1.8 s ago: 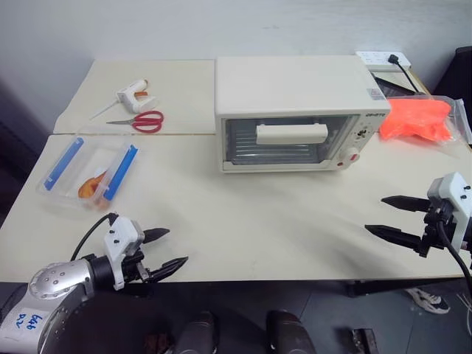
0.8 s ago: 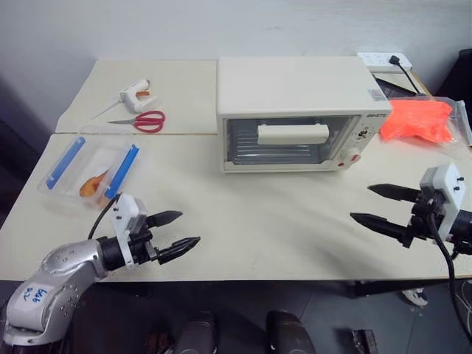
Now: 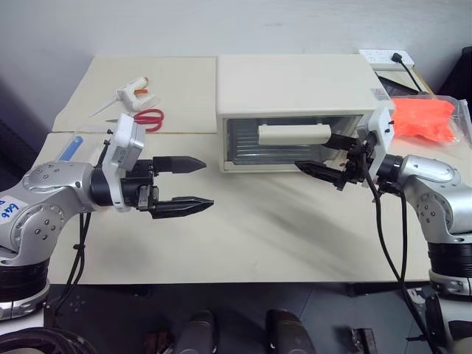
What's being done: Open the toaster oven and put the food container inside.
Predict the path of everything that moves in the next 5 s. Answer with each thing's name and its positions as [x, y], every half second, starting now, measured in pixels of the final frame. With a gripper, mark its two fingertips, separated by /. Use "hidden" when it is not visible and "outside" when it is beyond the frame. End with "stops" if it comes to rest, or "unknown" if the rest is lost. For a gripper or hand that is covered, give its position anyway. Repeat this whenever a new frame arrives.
clear plastic food container with blue clips: [91, 168] [91, 168] [91, 168] [97, 164] [97, 164] [97, 164] [97, 164] [99, 163] [106, 166] [127, 179] [153, 187]
glass toaster oven door with white handle: [286, 142] [287, 151] [288, 158] [298, 162] [291, 196] stops
left gripper: [206, 165]/[214, 202] [224, 138]/[228, 156] [242, 131]/[243, 135] [251, 145]/[253, 149] [255, 197]/[257, 200] [215, 173]/[218, 176] [112, 174]/[115, 179] [90, 176]/[94, 182] [87, 187]/[90, 192] [83, 191]/[86, 195] [111, 191]/[113, 195]
right gripper: [314, 137]/[294, 163] [312, 155]/[292, 180] [310, 168]/[290, 192] [341, 175]/[321, 201] [395, 167]/[375, 200] [351, 150]/[337, 189] [322, 142]/[316, 178] [307, 147]/[304, 183] [314, 148]/[307, 183] [324, 149]/[315, 184] [329, 150]/[319, 184]

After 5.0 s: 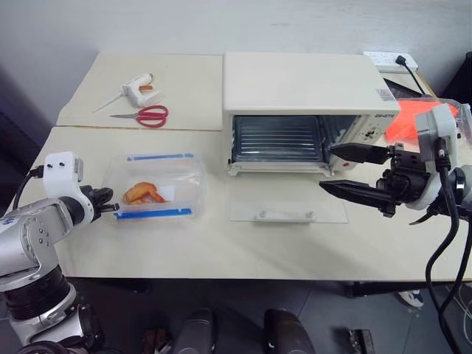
clear plastic food container with blue clips: [153, 187] [174, 187] [230, 191] [273, 192] [285, 186] [282, 180] [282, 179] [282, 179] [281, 170] [282, 157] [286, 137]
left gripper: [111, 191]/[113, 195] [126, 178]/[128, 181] [184, 173]/[186, 176] [228, 168]/[229, 171] [246, 163]/[246, 166] [250, 164]/[251, 167] [232, 181]/[233, 185] [213, 199]/[215, 203] [224, 196]/[226, 200] [241, 185]/[242, 188] [256, 157]/[257, 160]
right gripper: [329, 150]/[319, 184] [334, 149]/[323, 182] [360, 163]/[346, 194] [378, 171]/[361, 202] [381, 171]/[363, 202] [373, 179]/[356, 207] [337, 209]/[327, 226] [301, 239]/[299, 245] [296, 220]/[295, 222] [303, 193]/[302, 196] [305, 159]/[304, 162]

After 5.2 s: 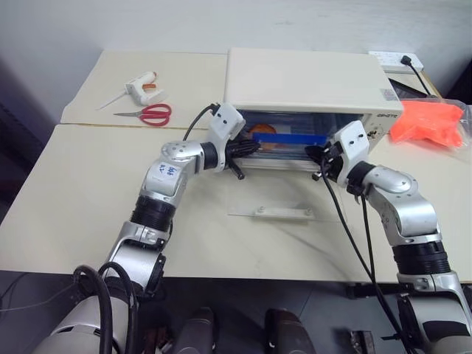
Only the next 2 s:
glass toaster oven door with white handle: [283, 195] [283, 195] [283, 195] [280, 195] [282, 179]
left gripper: [260, 144]/[260, 147] [230, 158]/[232, 161] [192, 205]/[193, 208] [176, 162]/[184, 187] [177, 153]/[187, 184]
right gripper: [306, 148]/[305, 151] [340, 166]/[339, 169] [342, 237]/[341, 239] [327, 224]/[326, 226] [323, 181]/[322, 184]

